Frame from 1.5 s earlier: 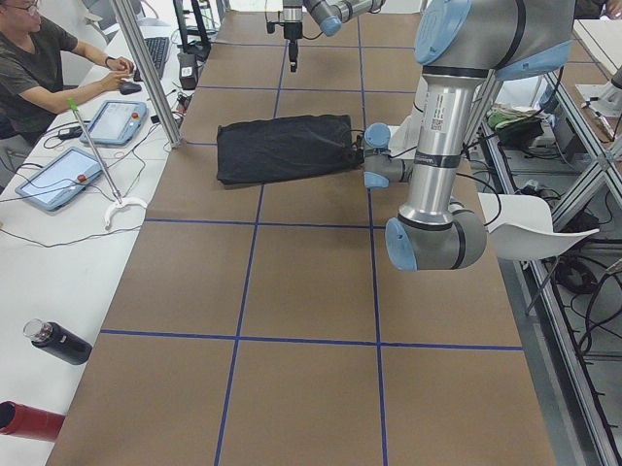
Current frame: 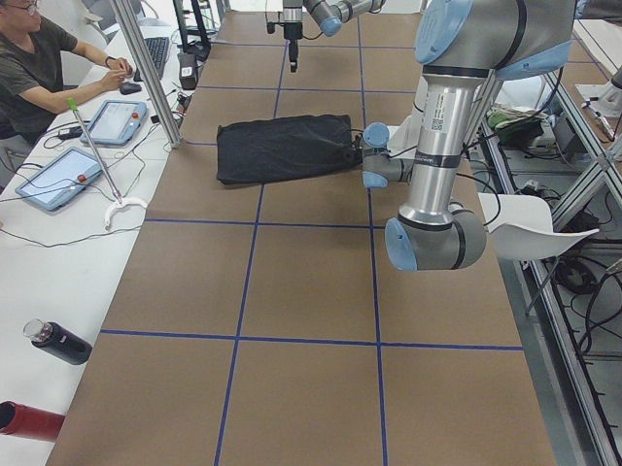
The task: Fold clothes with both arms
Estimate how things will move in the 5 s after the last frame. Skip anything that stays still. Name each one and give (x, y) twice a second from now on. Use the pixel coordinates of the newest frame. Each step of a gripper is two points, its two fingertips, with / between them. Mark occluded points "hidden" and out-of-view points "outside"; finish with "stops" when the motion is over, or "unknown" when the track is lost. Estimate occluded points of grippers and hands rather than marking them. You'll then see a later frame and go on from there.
robot's left gripper: (367, 161)/(361, 149) (366, 162)/(360, 150) (364, 162)/(358, 150) (360, 155)/(360, 155) (351, 151)/(351, 151) (345, 155)/(345, 154) stops
robot's right gripper: (295, 72)/(296, 69) (295, 72)/(296, 69) (295, 72)/(296, 69) (295, 72)/(296, 69) (297, 74)/(298, 70) (304, 84)/(308, 80) (324, 114)/(331, 108) (336, 125)/(343, 116) (341, 129)/(347, 119) stops

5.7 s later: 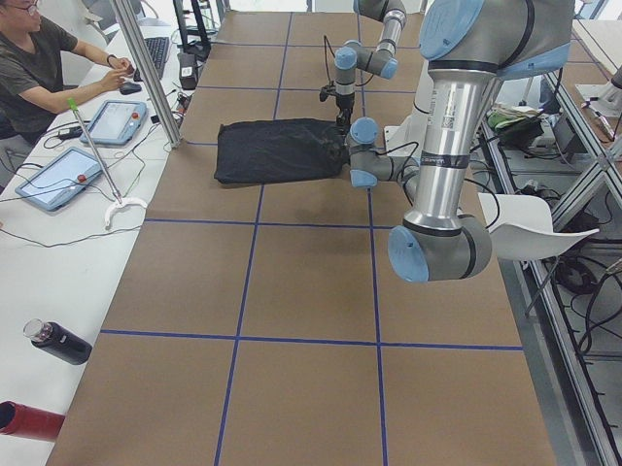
black garment: (280, 151) (280, 151) (281, 151) (282, 151) (297, 149) (303, 149) (304, 149) (302, 149) (293, 149) (286, 149) (282, 149)
robot's left gripper: (346, 157)/(346, 156) (346, 157)/(346, 156) (346, 156)/(346, 156) (348, 154)/(348, 154) (364, 151)/(364, 150) (387, 153)/(387, 152) (381, 142)/(380, 141) (350, 135)/(350, 135) (306, 141)/(306, 140) (277, 148)/(277, 148) (266, 150)/(266, 150)
robot's right gripper: (344, 134)/(349, 125) (345, 132)/(347, 128) (345, 130)/(345, 129) (348, 126)/(348, 126) (365, 119)/(365, 119) (380, 113)/(380, 113) (370, 108)/(370, 108) (339, 96)/(339, 96) (309, 93)/(309, 93) (283, 101)/(283, 101) (272, 106)/(273, 106)

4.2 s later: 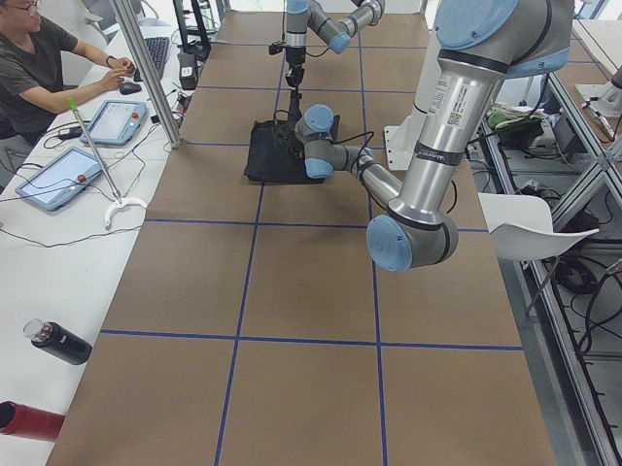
black garment: (289, 149) (284, 149) (279, 149) (275, 149) stops
robot's left gripper: (290, 147)/(289, 146) (272, 148)/(271, 148) (260, 151)/(260, 150) (251, 150)/(251, 150) (245, 145)/(244, 144) (240, 145)/(240, 144) (239, 146)/(236, 138) (238, 151)/(230, 128) stops
robot's right gripper: (295, 96)/(295, 96) (276, 105)/(276, 105) (269, 105)/(270, 105) (267, 104)/(267, 104) (263, 101)/(263, 101) (261, 101)/(261, 101) (257, 101)/(262, 99) (253, 95)/(264, 91) (269, 112)/(273, 106) (277, 123)/(278, 116) (281, 125)/(281, 119)

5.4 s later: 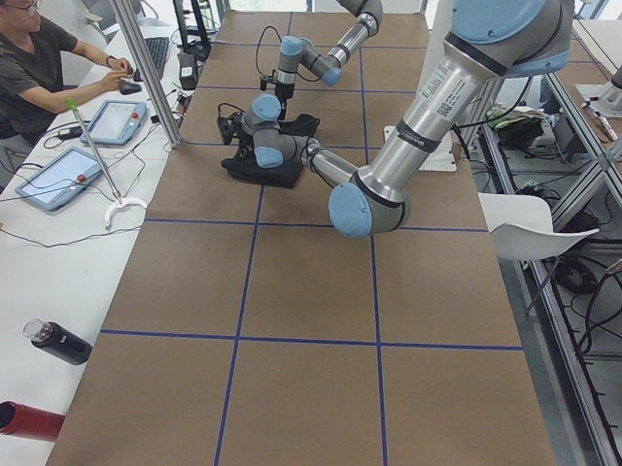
robot's left gripper: (240, 153)/(233, 130) (240, 155)/(233, 132) (240, 156)/(233, 133) (240, 156)/(233, 133) (240, 155)/(233, 133) (240, 154)/(234, 131) (240, 154)/(234, 131) (240, 154)/(234, 131) (237, 154)/(232, 131) (230, 166)/(229, 141) (217, 197)/(223, 172)
robot's right gripper: (280, 126)/(280, 121) (278, 128)/(278, 123) (279, 130)/(279, 126) (280, 129)/(280, 129) (275, 122)/(275, 122) (268, 114)/(268, 114) (265, 111)/(265, 111) (266, 110)/(266, 110) (263, 111)/(264, 106) (261, 89)/(264, 80) (268, 52)/(270, 42)

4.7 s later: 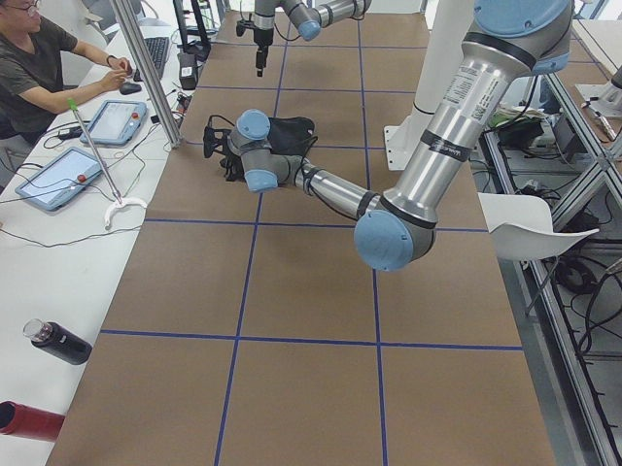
robot's left gripper: (227, 175)/(228, 150) (207, 214)/(216, 189) (190, 253)/(206, 228) (197, 277)/(212, 250) (201, 294)/(219, 268) (209, 319)/(231, 293) (231, 327)/(249, 297) (240, 333)/(256, 302) (241, 334)/(257, 303) (243, 336)/(258, 305) (248, 342)/(262, 310)
robot's right gripper: (262, 76)/(265, 67) (275, 41)/(275, 31) (291, 19)/(290, 11) (298, 17)/(299, 8) (305, 18)/(306, 8) (306, 18)/(308, 8) (308, 17)/(311, 9) (316, 15)/(318, 7) (319, 11)/(320, 3) stops

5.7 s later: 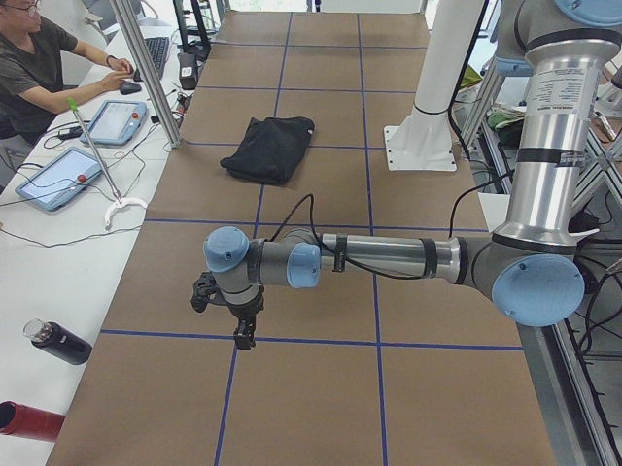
robot's right gripper: (321, 11)/(322, 4) (320, 11)/(321, 4) (316, 12)/(318, 5) (313, 12)/(315, 5) (313, 12)/(315, 5) (312, 11)/(313, 4) (306, 8)/(306, 1) stops

